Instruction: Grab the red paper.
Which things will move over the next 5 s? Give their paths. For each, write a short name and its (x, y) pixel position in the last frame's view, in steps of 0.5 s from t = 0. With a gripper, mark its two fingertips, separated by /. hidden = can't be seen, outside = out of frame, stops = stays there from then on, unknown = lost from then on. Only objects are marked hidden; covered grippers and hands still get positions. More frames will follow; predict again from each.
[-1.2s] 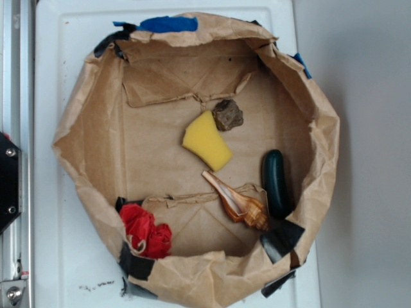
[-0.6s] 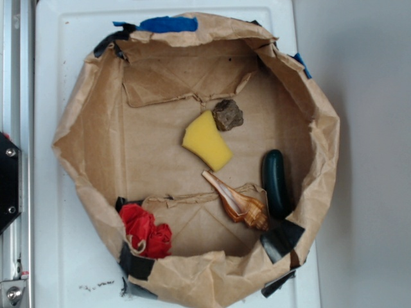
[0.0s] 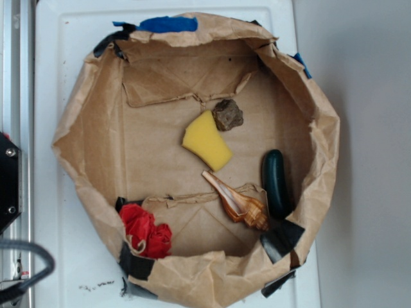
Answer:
black robot gripper: outside outside (106, 176)/(120, 241) (103, 179)/(125, 238) (117, 181)/(149, 231) (159, 160)/(203, 194) (149, 176)/(194, 203) (138, 191)/(183, 217) (137, 194)/(182, 221) (126, 208)/(168, 234) (129, 221)/(171, 245)

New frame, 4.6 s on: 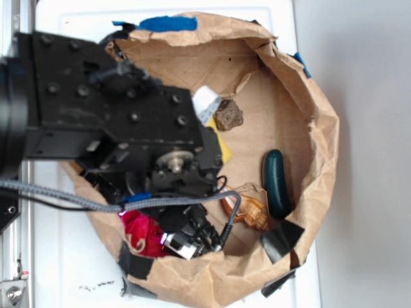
crumpled red paper: (146, 231) (149, 232) (149, 233) (147, 234) (144, 235) (143, 235) hidden hidden (182, 221) (176, 178) (162, 148)
black robot gripper: (123, 212)/(164, 239) (131, 224)/(173, 247) (135, 232)/(175, 253) (132, 237)/(166, 254) (128, 241)/(158, 255) (125, 242)/(148, 252) (133, 233)/(147, 241) (157, 227)/(171, 234) (177, 211)/(190, 219) (169, 169)/(182, 180) (156, 139)/(169, 153)

